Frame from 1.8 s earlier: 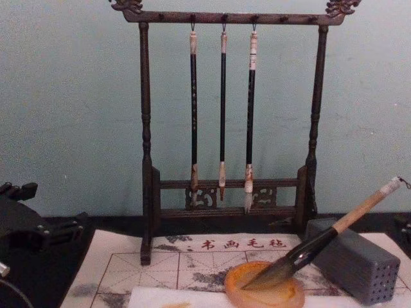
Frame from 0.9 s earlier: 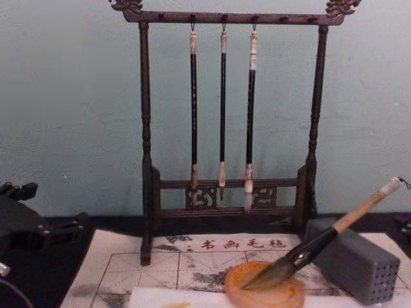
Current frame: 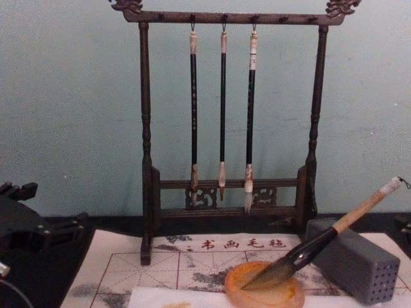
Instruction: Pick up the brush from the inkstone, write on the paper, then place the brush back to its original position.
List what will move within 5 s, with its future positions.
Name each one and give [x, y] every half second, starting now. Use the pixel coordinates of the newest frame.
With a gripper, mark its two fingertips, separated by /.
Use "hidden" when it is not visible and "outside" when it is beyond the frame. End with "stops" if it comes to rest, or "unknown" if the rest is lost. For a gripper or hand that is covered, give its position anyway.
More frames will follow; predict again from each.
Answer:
right gripper: [398, 221]/[403, 240] [398, 221]/[403, 240] [398, 221]/[403, 240] [396, 220]/[403, 239] [385, 211]/[400, 234] [375, 203]/[398, 230] [365, 195]/[393, 226] [354, 191]/[379, 227] [342, 187]/[365, 227] [339, 187]/[360, 228] [338, 188]/[358, 229]

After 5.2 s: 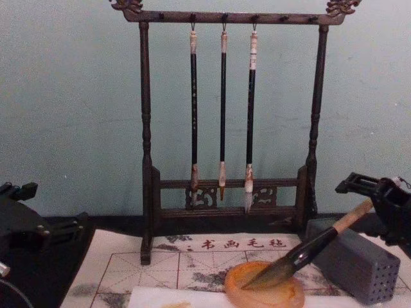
large calligraphy brush with wooden handle: [319, 240] [319, 240] [319, 240] [320, 239] [320, 236] [324, 221] [333, 209] [342, 202] [350, 201] [357, 202] [363, 204]
right gripper: [338, 189]/[358, 229] [340, 192]/[357, 226] [346, 200]/[357, 218] [351, 203]/[358, 213] [351, 198]/[359, 208] [352, 181]/[361, 190] [356, 165]/[365, 174] [362, 158]/[370, 166] [368, 155]/[376, 163] [375, 156]/[383, 163] [381, 157]/[390, 163]

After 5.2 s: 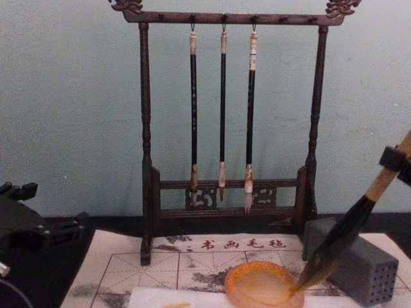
large calligraphy brush with wooden handle: [366, 205] [391, 206] [408, 222] [410, 230] [408, 236] [408, 240] [409, 241] [410, 242] [410, 247] [410, 248] [410, 237]
right gripper: [384, 157]/[392, 164] [406, 156]/[408, 163] outside outside outside outside outside outside outside outside outside

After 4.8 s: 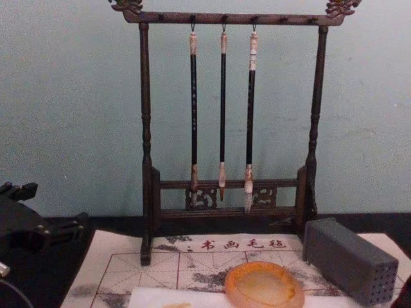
large calligraphy brush with wooden handle: [410, 247] [410, 221] [401, 186] [361, 191] [335, 205] [322, 223] [317, 233] [317, 235] stops
right gripper: outside outside outside [381, 144]/[390, 155] [366, 161]/[375, 173] [355, 183]/[363, 195] [349, 196]/[357, 207] [349, 199]/[357, 210] [349, 201]/[357, 212] [346, 197]/[357, 216] [340, 188]/[358, 224]

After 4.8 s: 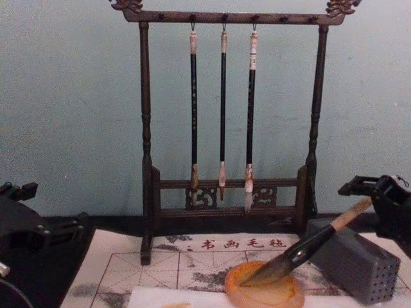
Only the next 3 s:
right gripper: [341, 191]/[358, 222] [338, 184]/[360, 228] [347, 182]/[372, 223] [356, 214]/[373, 237] [363, 244]/[373, 255] [362, 249]/[372, 259] [362, 249]/[372, 259]

